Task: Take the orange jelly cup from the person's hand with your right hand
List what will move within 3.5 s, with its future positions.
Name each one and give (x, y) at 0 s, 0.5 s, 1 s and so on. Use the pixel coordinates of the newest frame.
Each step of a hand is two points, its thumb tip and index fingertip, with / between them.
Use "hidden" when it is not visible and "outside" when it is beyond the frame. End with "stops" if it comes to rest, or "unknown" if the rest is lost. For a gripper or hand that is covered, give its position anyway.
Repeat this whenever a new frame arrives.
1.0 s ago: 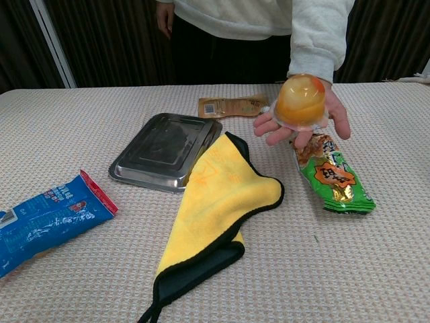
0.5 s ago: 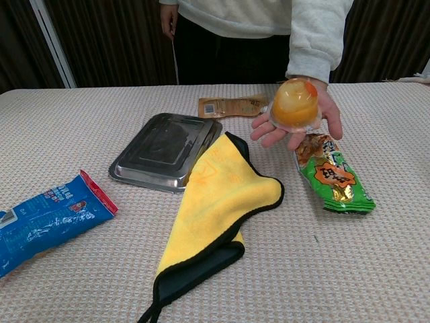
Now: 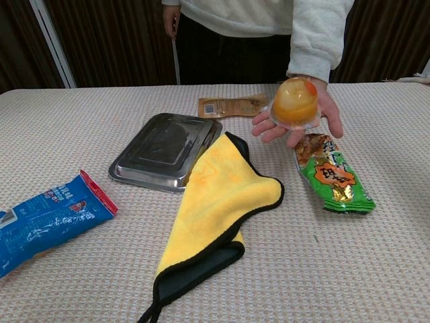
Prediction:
orange jelly cup: (295, 104) (293, 103) (291, 106) (290, 109) (288, 112) (303, 99) (386, 121) (413, 157)
human hand on the right: (339, 135)/(290, 146) (337, 138)/(288, 145) (334, 142)/(287, 149) (329, 146)/(286, 153) (322, 149)/(282, 160) (316, 149)/(272, 153) (316, 145)/(270, 150) (322, 141)/(274, 147)
right robot hand: outside (373, 92)/(361, 30) (317, 113)/(307, 63) (298, 117)/(292, 77) (284, 118)/(282, 88) (303, 107)/(300, 73) (394, 128)/(388, 92) (426, 133)/(427, 104)

